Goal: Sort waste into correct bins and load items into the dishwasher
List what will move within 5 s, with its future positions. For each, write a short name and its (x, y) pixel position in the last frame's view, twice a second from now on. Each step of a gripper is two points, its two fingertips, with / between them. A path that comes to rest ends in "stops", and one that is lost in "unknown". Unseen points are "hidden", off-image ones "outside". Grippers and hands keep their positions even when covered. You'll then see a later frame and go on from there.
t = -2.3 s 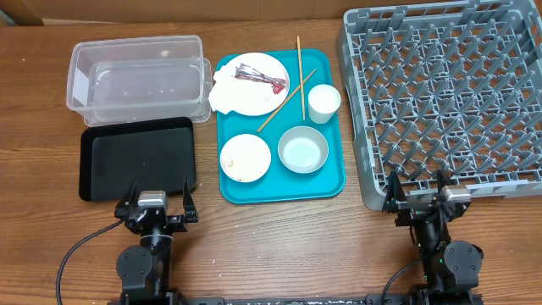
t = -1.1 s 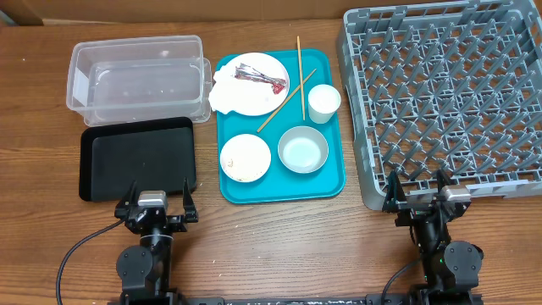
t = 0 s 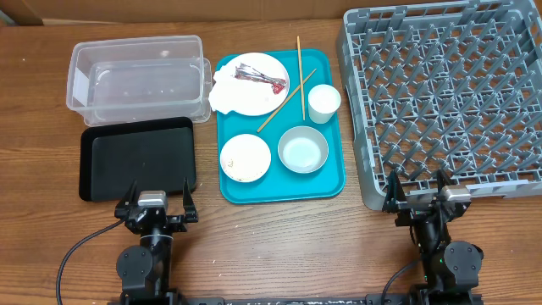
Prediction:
robot's left gripper: (138, 182)/(185, 179) (138, 182)/(185, 179) (138, 182)/(185, 179) (138, 182)/(185, 179) (138, 182)/(185, 179) (138, 182)/(185, 179) (138, 182)/(185, 179) (143, 178)/(190, 179) (136, 160)/(187, 164) (144, 75)/(194, 87) (223, 29)/(265, 44)
robot's right gripper: (395, 174)/(439, 172) (395, 174)/(439, 172) (395, 174)/(439, 172) (395, 174)/(439, 172) (395, 174)/(439, 172) (395, 174)/(439, 172) (395, 174)/(439, 172) (396, 172)/(441, 171) (409, 169)/(458, 166) (430, 144)/(487, 140) (403, 122)/(454, 117)

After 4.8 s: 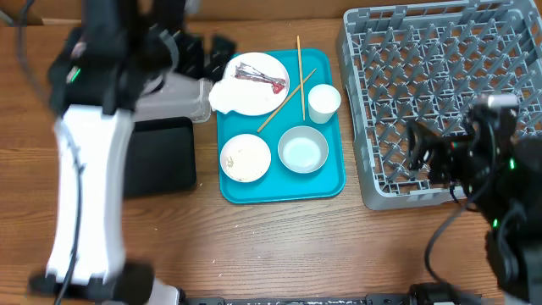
crumpled white napkin: (237, 91) (237, 91) (237, 91) (237, 91) (241, 94) (243, 99) (242, 105) (225, 96) (189, 82) (162, 87) (161, 84)
robot's left gripper: (190, 34)/(236, 47) (244, 42)/(281, 53) (240, 64)/(277, 69) (236, 69)/(273, 69) (236, 87)/(271, 83) (254, 89)/(254, 89) (251, 89)/(251, 89) (236, 75)/(236, 75) (162, 39)/(162, 39) (151, 65)/(188, 54) (237, 40)/(273, 54)
robot's right gripper: (414, 128)/(467, 122) (389, 127)/(435, 125) (386, 133)/(431, 131) stops

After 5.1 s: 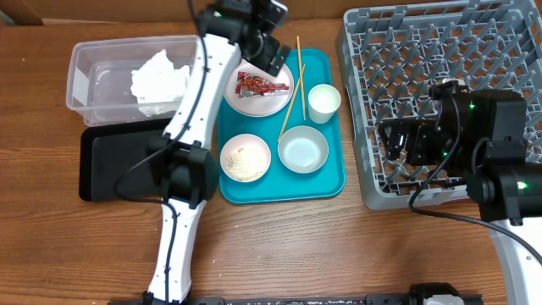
red foil wrapper: (261, 86) (259, 88) (253, 88) (219, 86) (168, 83) (165, 80) (165, 80) (165, 80) (165, 80) hidden hidden
white paper cup: (324, 103) (324, 103) (324, 103) (324, 103) (324, 103) (324, 103) (322, 104) (315, 105) (303, 90) (289, 59) (295, 50)
robot's left gripper: (247, 45)/(281, 63) (252, 73)/(275, 95) (261, 93)/(261, 93) (209, 38)/(209, 38) (158, 73)/(195, 67) (234, 61)/(268, 67) (289, 90)/(314, 98) (307, 100)/(308, 100) (280, 80)/(280, 80) (276, 58)/(276, 58) (288, 49)/(288, 49)
robot's right gripper: (384, 134)/(427, 131) (382, 138)/(425, 136) (382, 138)/(425, 136) (380, 137)/(423, 134) (378, 136)/(420, 132) (372, 134)/(411, 128) (382, 137)/(422, 137) (382, 138)/(423, 138) (382, 121)/(423, 124) (360, 107)/(393, 110) (339, 86)/(355, 77)

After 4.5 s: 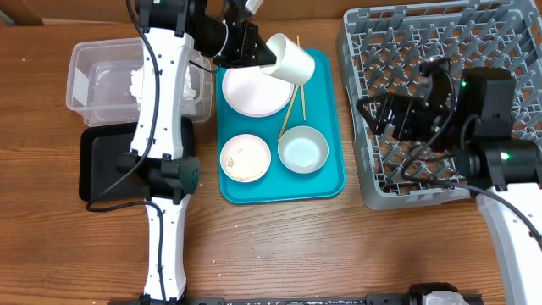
white paper cup: (289, 59) (295, 50) (301, 40) (322, 44) (344, 48) (365, 52) (379, 104) (393, 156) (395, 171) (394, 175) (394, 178)
robot's left gripper: (276, 58)/(276, 58) (288, 49)/(288, 49) (294, 41)/(294, 41) (314, 50)/(314, 50) (314, 54)/(315, 48) (271, 34)/(275, 27) (233, 43)/(262, 47) (237, 50)/(270, 60) (232, 49)/(272, 61) (221, 40)/(264, 54) (221, 84)/(262, 90)
robot's right gripper: (360, 107)/(393, 110) (339, 86)/(355, 77) (344, 63)/(354, 41) (327, 62)/(333, 43) (328, 59)/(333, 44) (374, 60)/(381, 63) (397, 128)/(422, 138) (394, 157)/(422, 166) (387, 160)/(426, 172) (386, 131)/(428, 145) (383, 130)/(426, 145)

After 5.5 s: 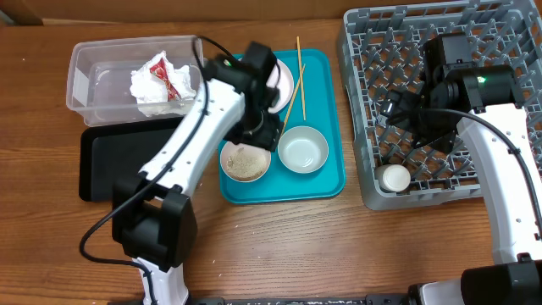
small pale pink bowl: (246, 158) (246, 158) (246, 149) (219, 140) (185, 142) (161, 144) (153, 137) (154, 139) (159, 146) (180, 141) (224, 132)
white rice: (244, 164) (244, 164) (244, 155) (216, 146) (180, 150) (154, 162) (149, 169) stops
robot's left gripper: (247, 144)/(274, 151) (252, 170)/(266, 177) (258, 176)/(258, 176) (249, 142)/(250, 142) (208, 139)/(208, 139) (166, 135)/(166, 135) (145, 121)/(145, 121) (149, 128)/(149, 128) (152, 134)/(152, 134) (180, 129)/(180, 128) (259, 136)/(259, 136)

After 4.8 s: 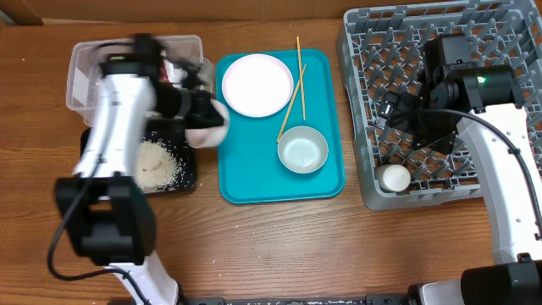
small pale pink bowl: (205, 124) (252, 145) stops
light grey bowl: (303, 149) (303, 149) (305, 149) (307, 149) (308, 149) (308, 149) (308, 149) (317, 141) (364, 77) (412, 14) (392, 22)
robot's left gripper: (226, 124)/(227, 124) (272, 156)/(272, 156) (259, 154)/(278, 162) (282, 118)/(301, 129) (274, 120)/(292, 128) (232, 81)/(255, 83) (191, 72)/(230, 67) stops
robot's right gripper: (380, 128)/(424, 143) (380, 128)/(424, 143) (380, 127)/(424, 142) (380, 126)/(424, 142) (362, 107)/(402, 120) (318, 148)/(344, 151) (325, 157)/(340, 159) (333, 162)/(333, 162) (426, 41)/(426, 41) (426, 15)/(426, 15) (407, 26)/(407, 26)

